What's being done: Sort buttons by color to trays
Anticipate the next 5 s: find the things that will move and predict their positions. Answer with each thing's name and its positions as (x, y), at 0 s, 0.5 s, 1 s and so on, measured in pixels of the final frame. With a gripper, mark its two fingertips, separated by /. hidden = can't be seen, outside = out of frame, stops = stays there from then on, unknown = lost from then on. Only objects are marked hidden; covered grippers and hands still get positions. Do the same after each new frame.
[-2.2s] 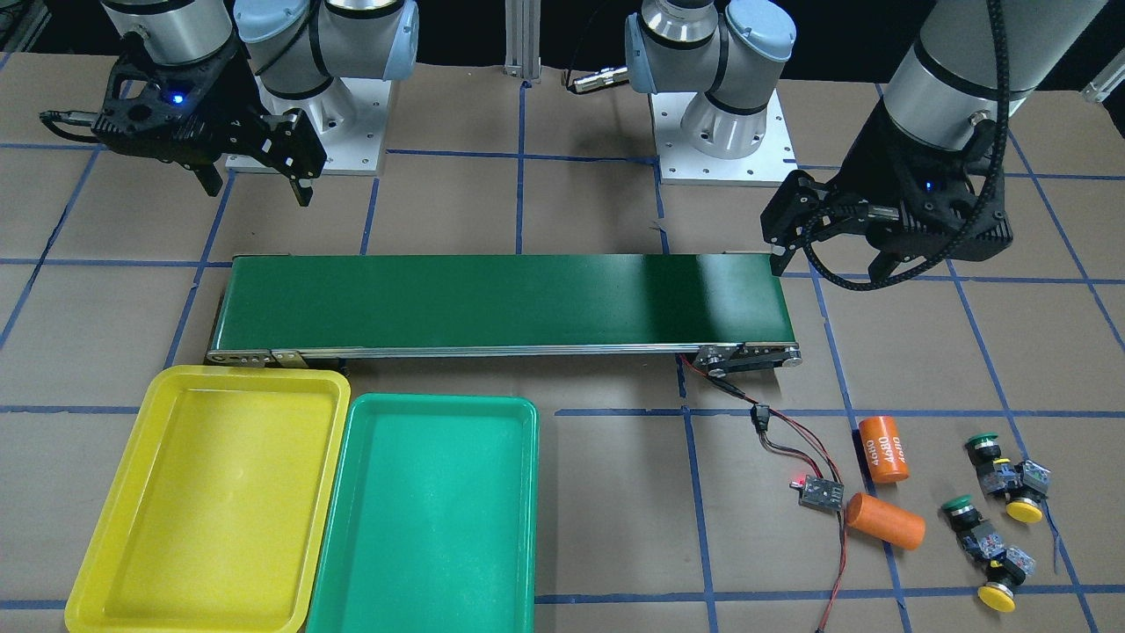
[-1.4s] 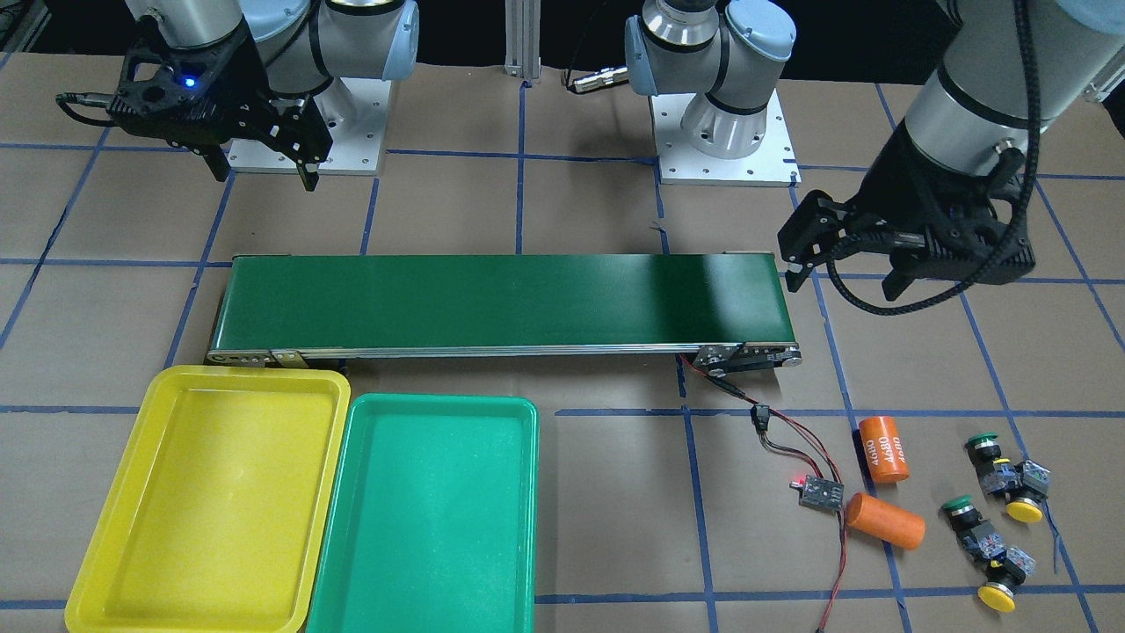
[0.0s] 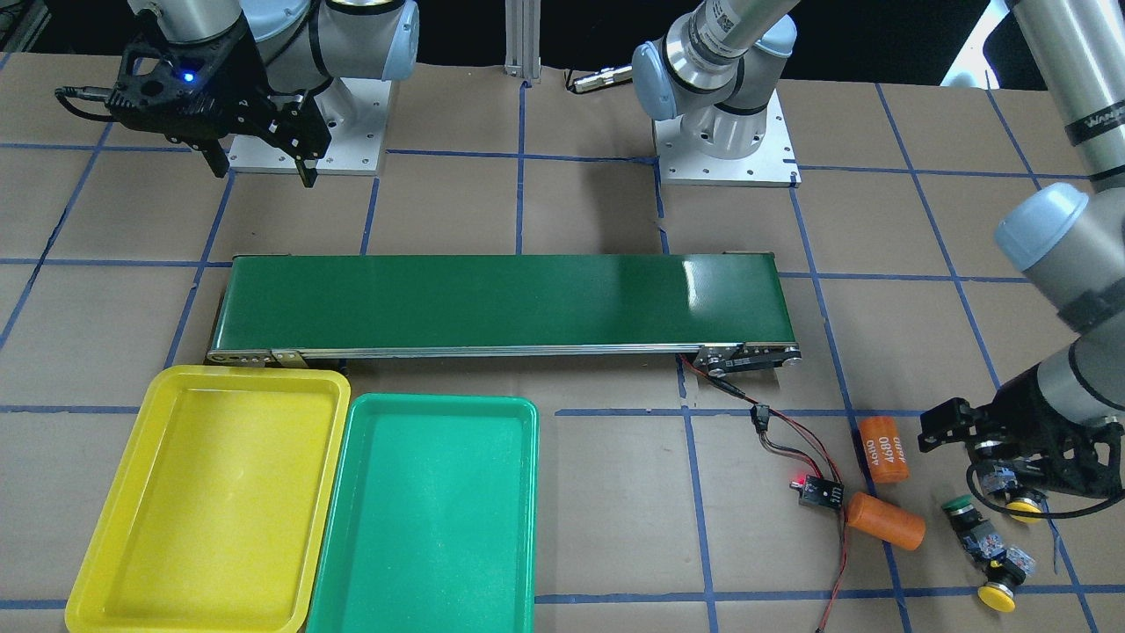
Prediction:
orange cylinder with white lettering: (882, 448) (879, 447) (875, 444) (864, 408) (787, 350) (710, 294) (704, 299) (697, 303) (678, 292) (657, 278) (651, 284)
robot's left gripper: (976, 473)/(909, 461) (909, 484)/(849, 470) (887, 466)/(851, 457) (873, 427)/(838, 415) (776, 337)/(747, 313) (721, 311)/(703, 283) (715, 315)/(698, 286) (715, 316)/(694, 283) (761, 345)/(726, 289) (935, 495)/(887, 421) (1037, 561)/(976, 495)
robot's right gripper: (308, 182)/(227, 172) (306, 182)/(224, 172) (304, 183)/(223, 172) (303, 183)/(222, 172) (303, 182)/(222, 171) (301, 182)/(218, 173) (300, 181)/(216, 172) (299, 181)/(215, 173) (298, 180)/(215, 172) (292, 180)/(209, 172) (280, 183)/(196, 173)

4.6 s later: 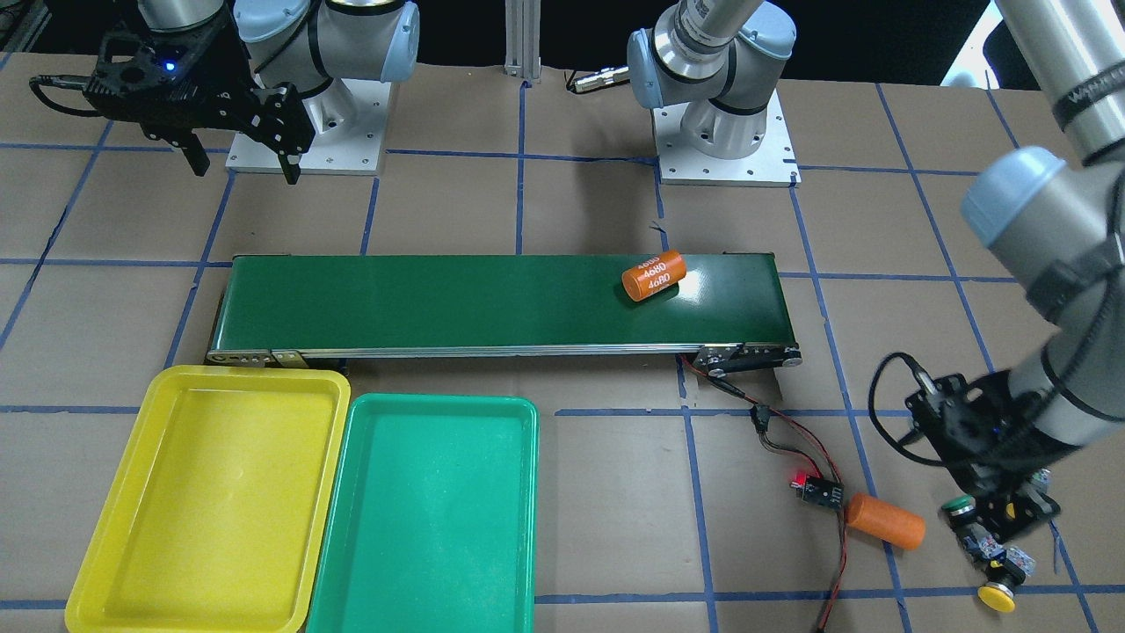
orange cylinder with white lettering: (654, 276) (651, 286) (648, 295) (634, 293) (617, 287) (604, 286) (593, 288) (582, 290) (568, 290) (554, 290) (543, 290)
green push button: hidden hidden (991, 462) (991, 462) (991, 462) (993, 460) (995, 456) (984, 445) (843, 375) (721, 314) (698, 299)
robot's left gripper: (949, 512)/(900, 436) (1044, 559)/(982, 496) (1064, 528)/(998, 494) (1040, 487)/(980, 480) (1035, 461)/(975, 461) (1019, 450)/(962, 453) (1002, 455)/(963, 458) (1006, 433)/(984, 435) (892, 361)/(870, 364) (721, 299)/(700, 297) (694, 276)/(673, 273)
robot's right gripper: (291, 180)/(208, 172) (277, 183)/(194, 173) (268, 185)/(185, 173) (269, 185)/(187, 173) (270, 184)/(188, 173) (267, 181)/(184, 170) (267, 177)/(184, 166) (286, 177)/(204, 172) stops

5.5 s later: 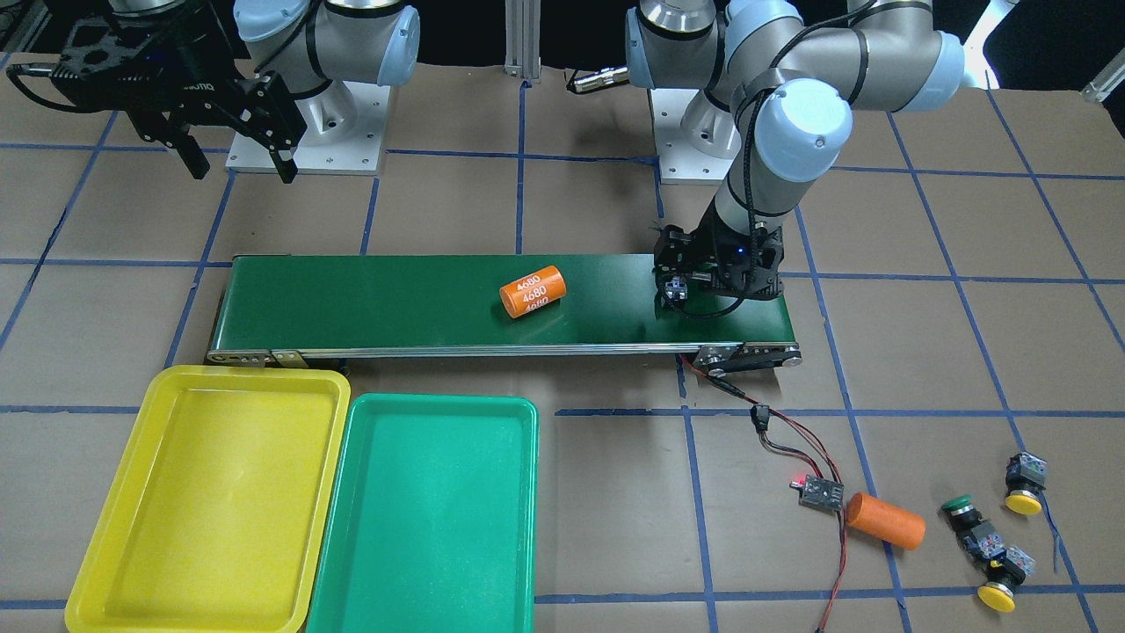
orange cylinder with white lettering: (531, 290) (519, 291) (507, 292) (495, 292) (483, 292) (471, 292) (458, 292) (446, 292) (434, 292) (422, 292) (409, 292)
green push button: (673, 283) (660, 282) (648, 281) (636, 281) (624, 281) (613, 281) (602, 283) (590, 283) (578, 283) (566, 283) (555, 283)
yellow push button: (1025, 485) (1025, 485) (1025, 485) (1027, 486) (1029, 487) (1031, 489) (1015, 454) (921, 401) (786, 344) (672, 296) (662, 297)
robot's left gripper: (733, 284)/(676, 278) (866, 301)/(796, 292) (1007, 405)/(932, 387) (1098, 488)/(1021, 462) (1084, 501)/(1016, 475) (1063, 498)/(1012, 478) (1036, 459)/(1008, 447) (927, 392)/(897, 383) (749, 305)/(720, 302) (683, 289)/(657, 287) (686, 286)/(651, 284)

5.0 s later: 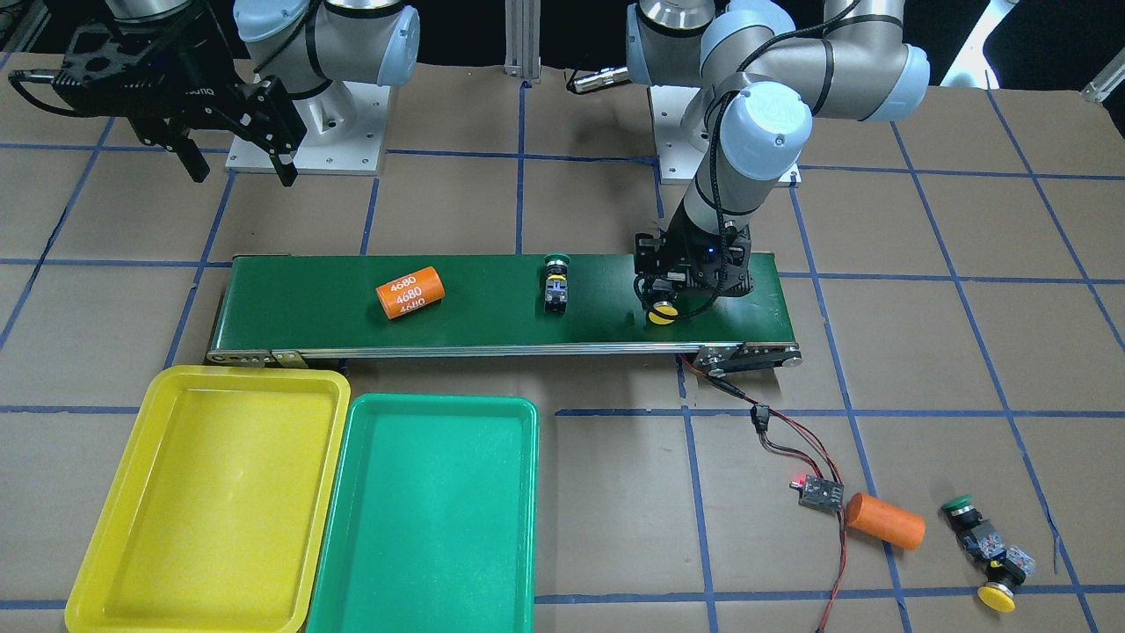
orange cylinder with white lettering: (410, 292) (398, 292) (386, 292) (373, 292) (358, 292) (344, 292) (330, 292) (317, 292) (302, 292) (288, 293) (277, 294)
plain orange cylinder: (884, 520) (884, 520) (884, 520) (884, 520) (883, 520) (876, 520) (865, 503) (831, 412) (732, 286) (704, 289) (685, 292)
green push button: (556, 283) (544, 283) (532, 283) (519, 283) (506, 283) (494, 283) (481, 283) (468, 283) (454, 283) (441, 285) (432, 287)
yellow push button: (663, 297) (651, 296) (639, 295) (626, 295) (614, 295) (601, 295) (588, 295) (575, 295) (561, 295) (548, 296) (539, 297)
robot's left gripper: (684, 286)/(651, 284) (774, 312)/(709, 305) (921, 467)/(853, 422) (956, 594)/(906, 519) (906, 572)/(872, 502) (911, 546)/(882, 490) (901, 534)/(880, 495) (863, 418)/(835, 384) (766, 298)/(744, 266) (725, 295)/(704, 266) (753, 305)/(708, 258)
robot's right gripper: (288, 182)/(207, 178) (290, 184)/(209, 179) (293, 184)/(213, 179) (303, 191)/(227, 185) (310, 196)/(236, 190) (323, 209)/(253, 202) (333, 222)/(264, 214) (367, 229)/(297, 225) (418, 261)/(352, 254) (437, 296)/(376, 286) (446, 296)/(389, 287)

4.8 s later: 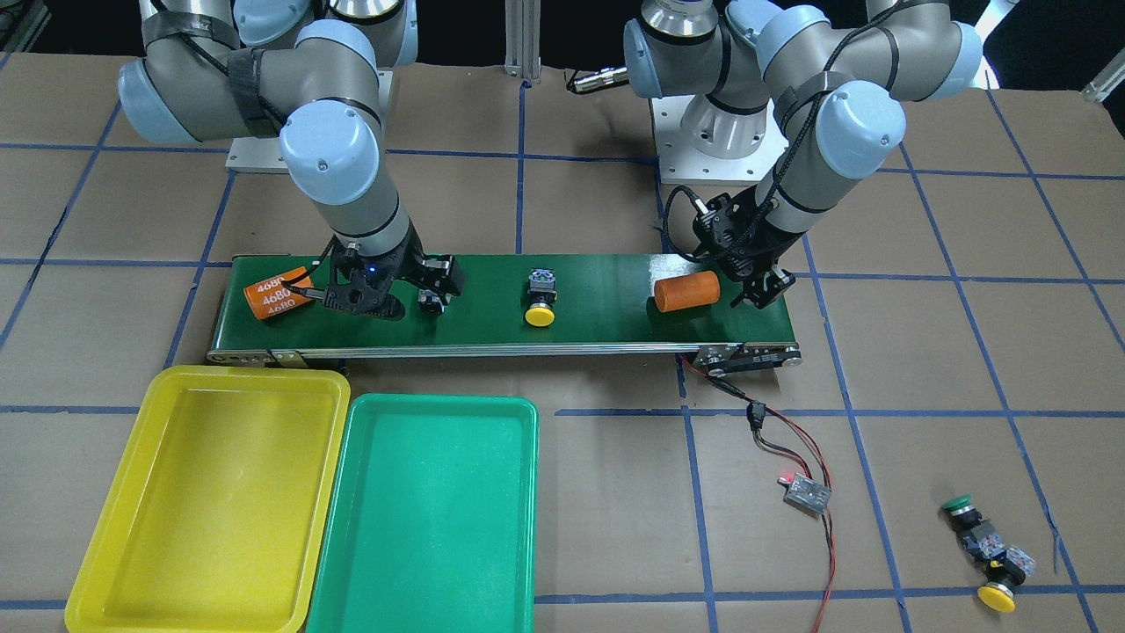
orange cylinder with white lettering: (278, 294) (268, 299) (256, 310) (244, 319) (230, 326) (195, 339) (155, 353) (119, 366) (116, 370) stops
plain orange cylinder: (686, 292) (674, 291) (658, 290) (646, 290) (633, 290) (620, 290) (606, 290) (593, 290) (580, 292) (568, 293) (557, 294)
green push button: (432, 287) (422, 288) (404, 296) (405, 387) (412, 496) (414, 516) (415, 521) stops
yellow push button: (540, 297) (528, 297) (512, 297) (499, 297) (485, 297) (472, 298) (459, 298) (445, 299) (426, 305) (408, 311) (332, 343)
green push button: (972, 526) (972, 526) (972, 526) (974, 527) (977, 529) (932, 478) (879, 417) (826, 360) (761, 333) (697, 306) (667, 294)
robot's left gripper: (733, 302)/(699, 259) (840, 316)/(778, 274) (986, 397)/(915, 376) (1005, 498)/(940, 493) (998, 528)/(939, 528) (980, 522)/(944, 522) (945, 445)/(918, 446) (818, 355)/(792, 355) (740, 305)/(715, 303) (700, 294)/(673, 291) (807, 323)/(741, 320)
robot's right gripper: (443, 297)/(384, 287) (441, 291)/(395, 284) (415, 299)/(393, 295) (407, 374)/(382, 370) (424, 504)/(399, 500) (431, 449)/(362, 437) (425, 305)/(357, 289) (459, 306)/(398, 292) (460, 311)/(410, 299) (435, 312)/(414, 306) (328, 365)/(303, 357)

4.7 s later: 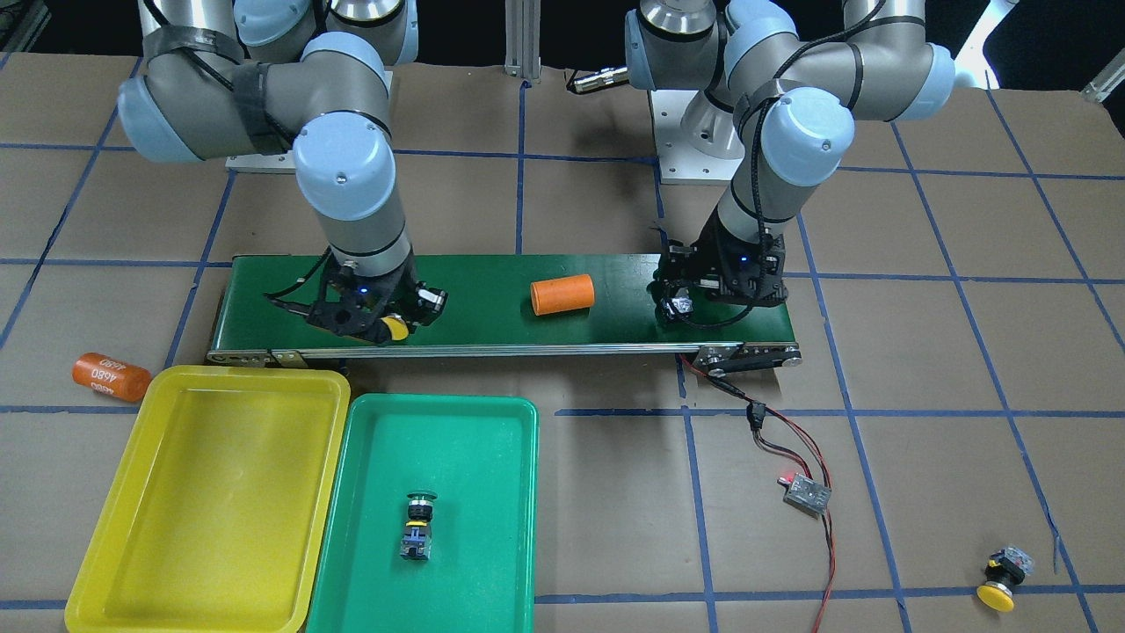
plain orange cylinder: (562, 294) (553, 294) (539, 294) (526, 294) (512, 294) (498, 294) (487, 294) (475, 294) (460, 295) (446, 295) (433, 295)
yellow push button: (401, 313) (286, 362) (266, 403) (257, 442) (247, 481) stops
green push button: (672, 295) (664, 294) (650, 294) (636, 295) (623, 295) (611, 295) (601, 295) (589, 295) (574, 295) (560, 295) (547, 295)
yellow push button: (1004, 578) (1004, 578) (1002, 578) (1000, 577) (999, 577) (949, 512) (864, 421) (810, 364) hidden hidden hidden
robot's left gripper: (718, 298)/(675, 295) (880, 361)/(809, 353) (1034, 529)/(956, 500) (1058, 611)/(987, 570) (993, 586)/(946, 556) (937, 518)/(932, 516) (826, 411)/(821, 409) (723, 321)/(718, 321) (674, 323)/(669, 323) (678, 309)/(643, 309) (704, 283)/(642, 282)
robot's right gripper: (411, 324)/(388, 318) (267, 400)/(241, 393) (225, 479)/(198, 472) (248, 452)/(175, 434) (240, 296)/(159, 277) (256, 227)/(174, 209) (274, 224)/(195, 208) (315, 225)/(242, 213) (329, 230)/(257, 219) (329, 239)/(258, 227) (337, 240)/(267, 227)

